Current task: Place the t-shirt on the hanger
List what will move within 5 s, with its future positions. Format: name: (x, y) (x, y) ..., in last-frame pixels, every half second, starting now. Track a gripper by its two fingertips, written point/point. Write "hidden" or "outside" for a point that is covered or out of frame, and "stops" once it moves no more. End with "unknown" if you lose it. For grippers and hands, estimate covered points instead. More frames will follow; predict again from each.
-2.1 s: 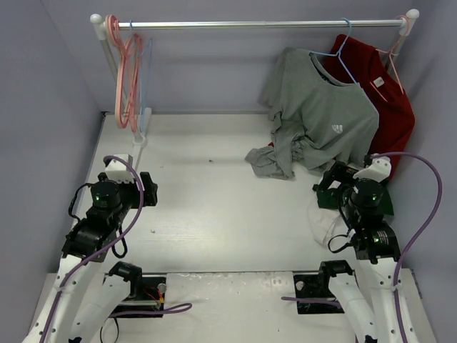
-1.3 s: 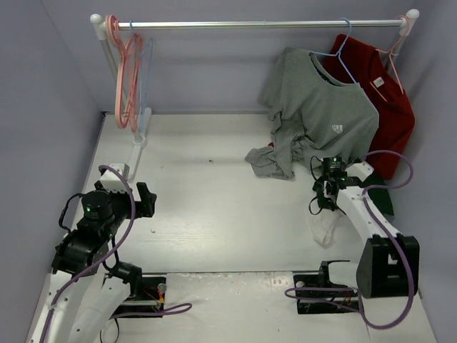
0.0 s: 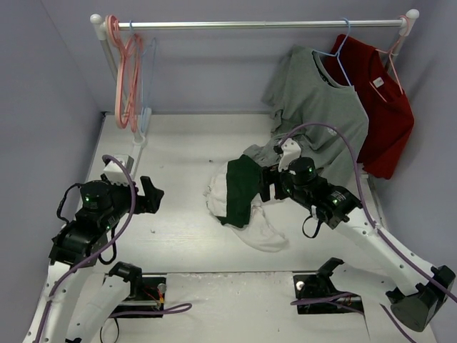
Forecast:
white and green t-shirt: (242, 202) (242, 202) (242, 202) (242, 202) (237, 198) (233, 199) (223, 154) (229, 162) (237, 204) stops
robot's left gripper: (141, 188)/(163, 191) (190, 195)/(204, 198) (230, 201)/(245, 208) (243, 195)/(243, 195) (196, 168)/(196, 168) (183, 177)/(183, 177) (162, 139)/(162, 139) (154, 151)/(154, 151) (174, 198)/(174, 198) (170, 197)/(170, 197) (166, 198)/(166, 198)
robot's right gripper: (258, 186)/(277, 180) (257, 190)/(268, 187) (274, 188)/(287, 187) (276, 191)/(286, 191) (251, 198)/(258, 196) (241, 204)/(246, 203) (256, 129)/(256, 129) (297, 145)/(315, 141) (237, 208)/(246, 200) (206, 249)/(213, 236) (209, 245)/(209, 245)

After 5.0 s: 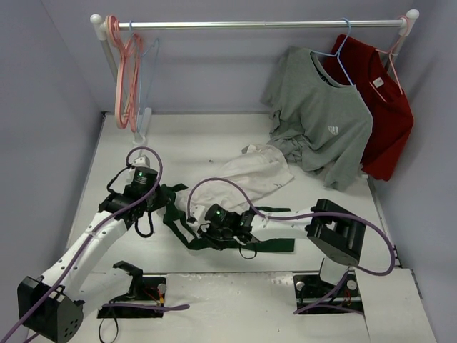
white and green t-shirt: (236, 206) (219, 170) (213, 140) (216, 195) (215, 207) stops
robot's left gripper: (166, 198)/(166, 198) (156, 115)/(156, 115) (142, 84)/(142, 84) (188, 163)/(188, 163) (191, 183)/(191, 183) (186, 149)/(198, 147) (150, 88)/(161, 88) (145, 104)/(155, 105) (145, 101)/(155, 102) (134, 93)/(146, 94) (132, 93)/(143, 95)
robot's right gripper: (209, 245)/(209, 245) (233, 118)/(233, 118) (250, 115)/(250, 115) (274, 174)/(274, 174) (260, 200)/(260, 200) (264, 181)/(279, 177) (261, 170)/(278, 163) (261, 173)/(278, 165) (260, 178)/(278, 170) stops

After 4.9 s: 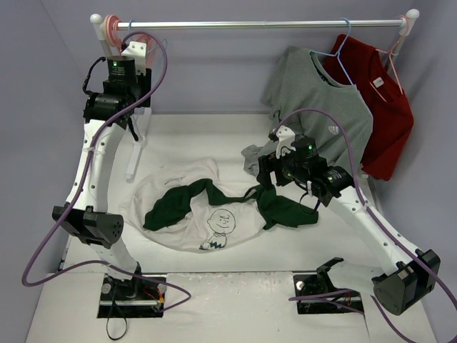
blue wire hanger: (146, 75) (145, 76) (145, 76) (146, 63) (150, 66) (164, 88) (181, 152) (182, 172) (182, 176) (183, 178) (188, 184)
robot's left gripper: (132, 94)/(143, 95) (135, 102)/(146, 103) (141, 104)/(145, 104) (145, 96)/(145, 96) (150, 97)/(150, 97) (162, 121)/(162, 121) (172, 186)/(172, 186) (169, 202)/(169, 202) (169, 205)/(169, 205) (169, 206)/(169, 207) (172, 209)/(172, 209)
robot's right gripper: (258, 179)/(275, 170) (257, 179)/(274, 170) (256, 180)/(273, 171) (256, 180)/(273, 171) (257, 179)/(274, 170) (256, 180)/(273, 173) (256, 189)/(268, 185) (253, 193)/(263, 189) (251, 185)/(265, 181) (253, 187)/(261, 184) (256, 189)/(256, 189)

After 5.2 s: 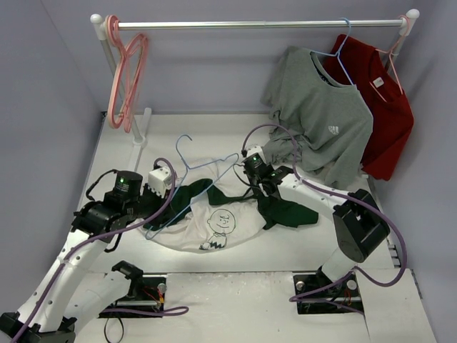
white and green t-shirt: (211, 207) (213, 205) (213, 205) (213, 205) (219, 200) (228, 192) (228, 192) (229, 190) stops
blue wire hanger: (189, 186) (197, 193) (205, 197) (209, 196) (215, 187) (222, 174) (222, 175) (224, 175) (225, 175) (226, 174) (228, 172)
robot's left gripper: (175, 214)/(175, 214) (184, 219)/(184, 219) (188, 222)/(188, 222) (191, 221)/(191, 222) (200, 212)/(200, 212) (211, 197)/(211, 197) (217, 199)/(217, 199) (219, 197)/(219, 197) (219, 197)/(219, 198) (221, 198)/(221, 198) (224, 195)/(224, 196)
robot's right gripper: (260, 187)/(260, 187) (262, 177)/(262, 177) (260, 173)/(260, 173) (258, 175)/(258, 175) (252, 158)/(253, 158) (242, 153)/(242, 153) (231, 160)/(232, 158) (240, 159)/(247, 151) (267, 152)/(279, 141) (254, 154)/(260, 142) (253, 151)/(257, 143)

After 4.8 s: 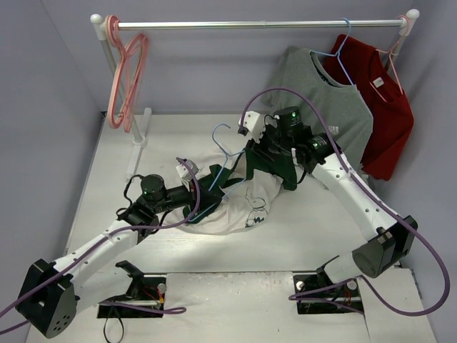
white and green t-shirt: (232, 189) (231, 190) (237, 197) (237, 193) (236, 194) (236, 194) (236, 194) (236, 194) (238, 194) (237, 191) (235, 185)
blue wire hanger: (226, 172) (231, 172) (246, 168) (254, 157) (247, 151) (249, 151) (250, 149) (250, 148) (253, 148) stops
robot's left gripper: (222, 197)/(222, 197) (226, 195)/(226, 195) (212, 173)/(221, 181) (189, 146)/(206, 151) (169, 144)/(189, 146) (172, 142)/(192, 144) (211, 173)/(228, 177) (218, 173)/(233, 175) (220, 171)/(221, 171) (200, 142)/(200, 142) (193, 129)/(193, 129)
robot's right gripper: (255, 151)/(258, 143) (240, 160)/(243, 152) (250, 161)/(251, 160) (259, 147)/(259, 146) (259, 150)/(259, 149) (266, 155)/(266, 154) (266, 154)/(267, 153) (265, 154)/(265, 153) (269, 154)/(270, 153) (274, 158)/(275, 157) (275, 155)/(276, 154)

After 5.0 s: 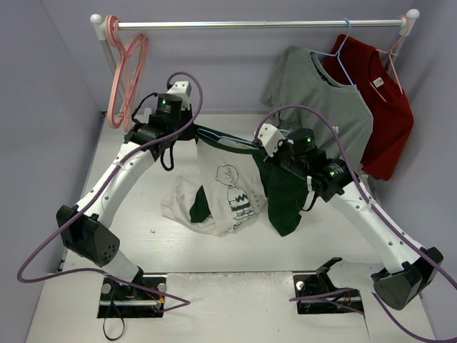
white and green t-shirt: (235, 185) (232, 175) (229, 175) (224, 163) (221, 157) (222, 163) (222, 167) (224, 167) (222, 160) (218, 154) (228, 177)
blue wire hanger: (255, 150) (248, 135) (244, 137) (240, 119) (241, 113) (240, 119) (241, 122) (244, 125) (239, 115) (234, 117) (239, 148)
robot's left gripper: (193, 129)/(193, 129) (185, 117)/(185, 117) (186, 120)/(186, 120) (192, 107)/(192, 107) (170, 95)/(170, 95) (185, 112)/(185, 112) (188, 121)/(188, 121) (185, 120)/(186, 120) (208, 107)/(208, 107) (209, 99)/(209, 99) (224, 140)/(225, 140)
robot's right gripper: (275, 155)/(276, 154) (268, 140)/(268, 139) (262, 146)/(263, 145) (257, 118)/(257, 117) (259, 112)/(260, 111) (258, 122)/(259, 121) (262, 123)/(263, 122) (264, 131)/(265, 130) (248, 119)/(249, 119) (240, 104)/(240, 103) (247, 149)/(247, 149)

